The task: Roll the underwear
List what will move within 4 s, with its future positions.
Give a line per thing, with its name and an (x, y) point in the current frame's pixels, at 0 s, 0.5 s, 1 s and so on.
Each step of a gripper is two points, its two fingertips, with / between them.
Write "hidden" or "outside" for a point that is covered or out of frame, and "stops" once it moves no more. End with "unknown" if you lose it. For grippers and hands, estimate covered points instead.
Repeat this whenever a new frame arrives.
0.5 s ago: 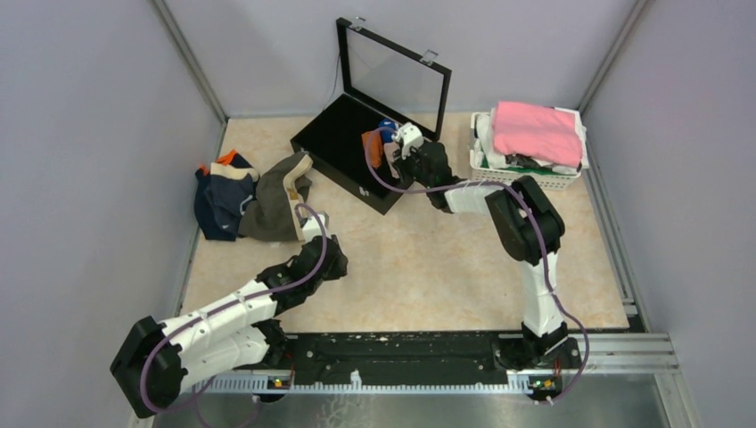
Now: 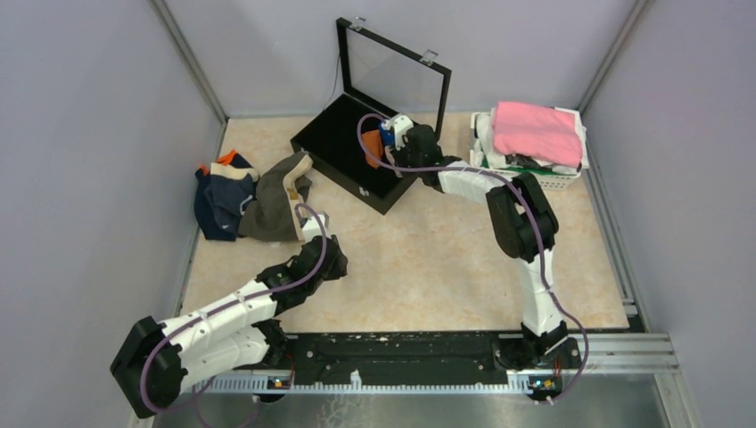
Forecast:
robot's left gripper: (338, 260)/(345, 259) (338, 259)/(345, 258) (338, 259)/(345, 258) (338, 258)/(345, 257) (338, 258)/(345, 257) (337, 259)/(344, 258) (334, 255)/(342, 254) (305, 225)/(331, 218) (275, 218)/(309, 211)
robot's right gripper: (398, 165)/(403, 162) (392, 171)/(405, 161) (390, 161)/(407, 150) (394, 167)/(404, 161) (395, 171)/(400, 168) (388, 171)/(402, 165) (408, 150)/(437, 138) (452, 182)/(482, 181) (481, 212)/(515, 210)

